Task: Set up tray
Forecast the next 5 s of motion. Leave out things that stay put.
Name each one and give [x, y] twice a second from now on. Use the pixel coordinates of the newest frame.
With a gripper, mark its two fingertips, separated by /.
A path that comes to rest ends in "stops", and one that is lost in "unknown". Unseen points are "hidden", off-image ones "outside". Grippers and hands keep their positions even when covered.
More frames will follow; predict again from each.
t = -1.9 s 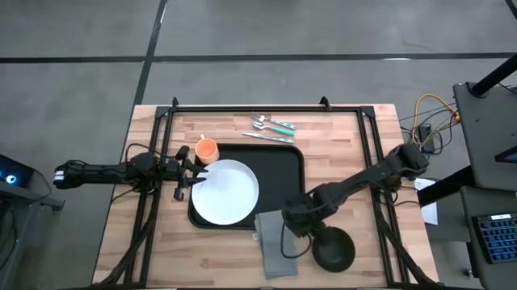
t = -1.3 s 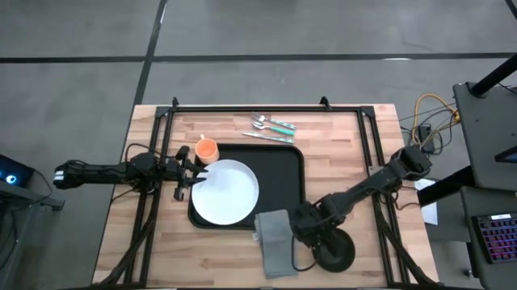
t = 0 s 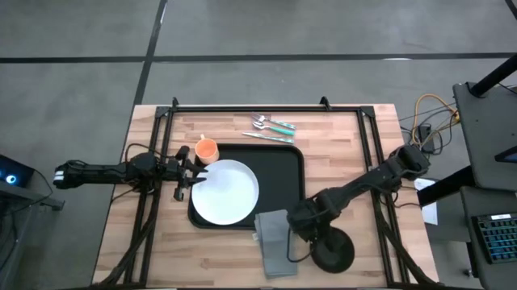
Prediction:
black bowl: [332, 250] [311, 242] [304, 236] [288, 227] [265, 207] [245, 191] [233, 185] [230, 187] stops
robot's right gripper: [317, 234]/[317, 234] [300, 223]/[300, 223] [297, 216]/[297, 216] [286, 207]/[286, 207] [269, 189]/[269, 189] [248, 175]/[248, 175] [241, 170]/[241, 169] [237, 172]/[237, 172] stops

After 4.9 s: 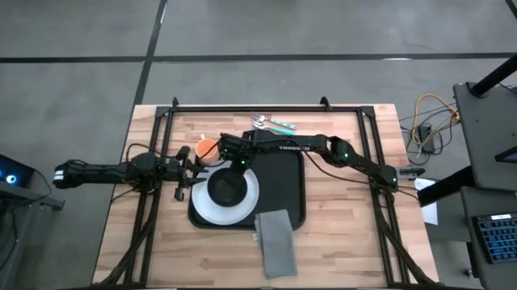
robot's right gripper: [234, 173]/[234, 172] [232, 174]/[234, 171] [229, 174]/[232, 169] [228, 171]/[231, 166] [239, 177]/[241, 172] [246, 201]/[248, 195] [250, 219]/[252, 211] [259, 230]/[261, 222] [271, 214]/[273, 205] [284, 203]/[287, 197] [290, 228]/[293, 224]

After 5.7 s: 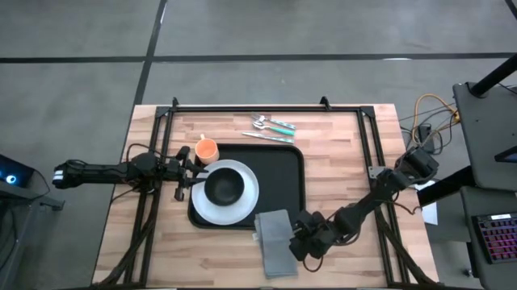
folded gray napkin: [275, 243] [275, 243] [275, 243] [275, 242] [275, 242] [277, 232] [281, 214] [282, 195] [281, 192] [279, 192] [277, 192]
robot's right gripper: [290, 240]/[294, 235] [291, 240]/[295, 235] [287, 243]/[290, 238] [285, 238]/[288, 234] [288, 234]/[288, 234] [281, 227]/[282, 227] [289, 203]/[289, 203] [290, 189]/[290, 189] [292, 188]/[292, 188] [290, 189]/[294, 186] [281, 189]/[285, 183]

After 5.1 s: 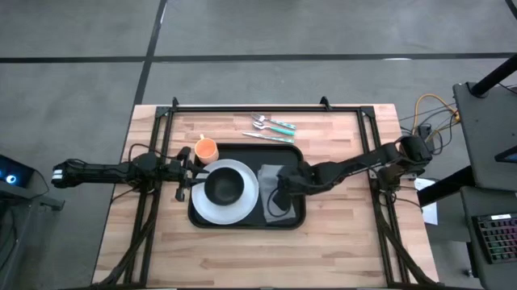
robot's right gripper: [279, 188]/[284, 182] [275, 178]/[278, 172] [280, 182]/[280, 175] [282, 184]/[282, 178] [280, 184]/[280, 178] [282, 184]/[282, 178] [286, 186]/[286, 180] [290, 186]/[290, 181] [292, 186]/[292, 181] [288, 183]/[288, 177] [273, 175]/[274, 170]

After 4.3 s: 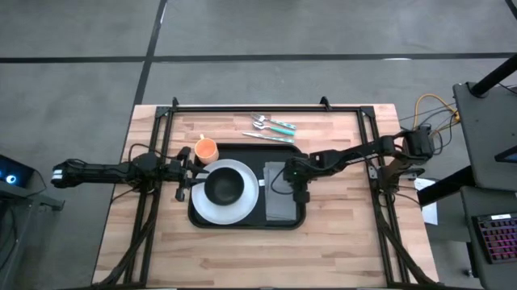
robot's right gripper: [290, 185]/[290, 179] [281, 179]/[282, 173] [262, 169]/[262, 163] [270, 150]/[272, 144] [276, 137]/[278, 132] [274, 137]/[275, 132] [269, 135]/[270, 130] [276, 125]/[278, 121] [279, 125]/[281, 121] stops

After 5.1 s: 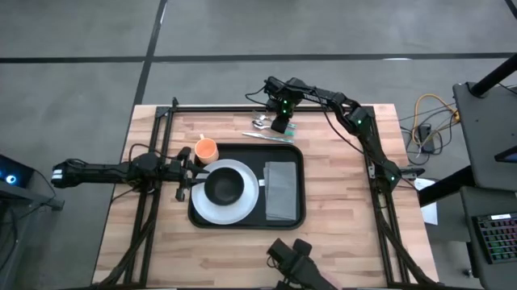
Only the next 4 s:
fork with patterned teal handle: [274, 121] [274, 119] [274, 115] [270, 119] [267, 131] [265, 146] [264, 160] [264, 174] [269, 186]
robot's right gripper: [283, 123]/[283, 123] [281, 121]/[281, 120] [281, 120]/[281, 119] [279, 124]/[279, 123] [271, 135]/[271, 134] [264, 150]/[264, 150] [261, 164]/[261, 164] [265, 181]/[265, 181] [273, 192]/[274, 191]

